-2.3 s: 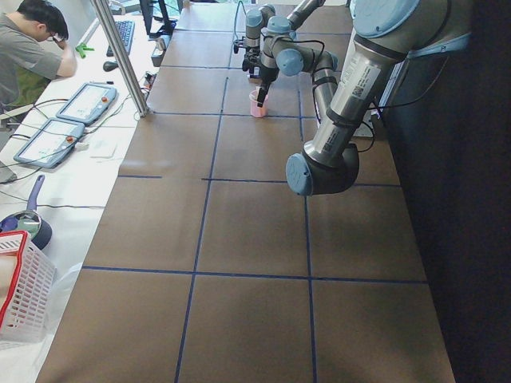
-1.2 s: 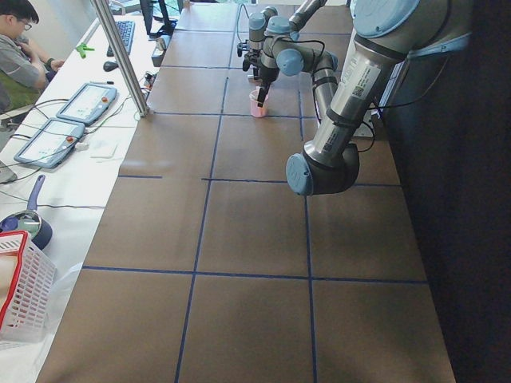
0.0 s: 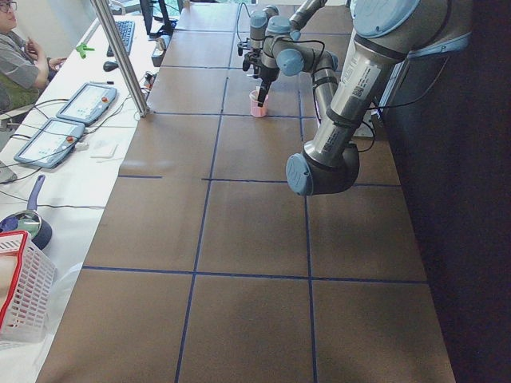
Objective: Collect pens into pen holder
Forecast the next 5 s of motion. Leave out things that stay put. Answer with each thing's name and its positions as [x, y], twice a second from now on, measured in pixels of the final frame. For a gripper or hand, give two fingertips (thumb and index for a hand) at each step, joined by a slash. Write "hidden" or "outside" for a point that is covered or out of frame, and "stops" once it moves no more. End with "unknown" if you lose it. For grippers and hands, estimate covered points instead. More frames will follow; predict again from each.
person's right hand: [61, 60]/[67, 59] [46, 38]/[46, 35] [30, 16]/[25, 11] [41, 16]/[40, 11] [31, 22]/[23, 23] [29, 22]/[22, 22] stops
robot's left gripper: [260, 107]/[265, 94] [261, 109]/[266, 97] [261, 111]/[266, 98] [260, 113]/[265, 101] [257, 120]/[261, 107] [256, 121]/[260, 107] [256, 121]/[259, 107] [256, 121]/[259, 107] [256, 121]/[259, 107] [256, 121]/[260, 107] [250, 125]/[254, 112]
robot's right gripper: [255, 78]/[255, 76] [246, 66]/[246, 64] [240, 62]/[240, 61] [242, 68]/[243, 67] [248, 72]/[248, 71] [249, 79]/[250, 78] [253, 84]/[253, 82] [253, 85]/[255, 82] [251, 85]/[254, 79] [251, 79]/[254, 70] [246, 58]/[246, 49]

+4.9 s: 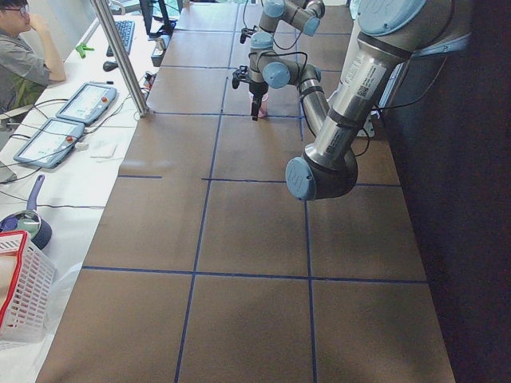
person's right hand: [28, 21]/[22, 20] [24, 20]/[19, 15] [26, 18]/[21, 12] [27, 17]/[23, 9] [29, 15]/[25, 6] [22, 18]/[18, 9] stops
robot's left gripper: [253, 122]/[257, 108] [238, 141]/[244, 126] [220, 177]/[229, 159] [208, 235]/[220, 211] [222, 280]/[231, 251] [226, 290]/[235, 260] [231, 294]/[239, 264] [234, 295]/[241, 265] stops
robot's right gripper: [248, 66]/[249, 56] [244, 45]/[242, 36] [245, 21]/[240, 13] outside outside outside stops

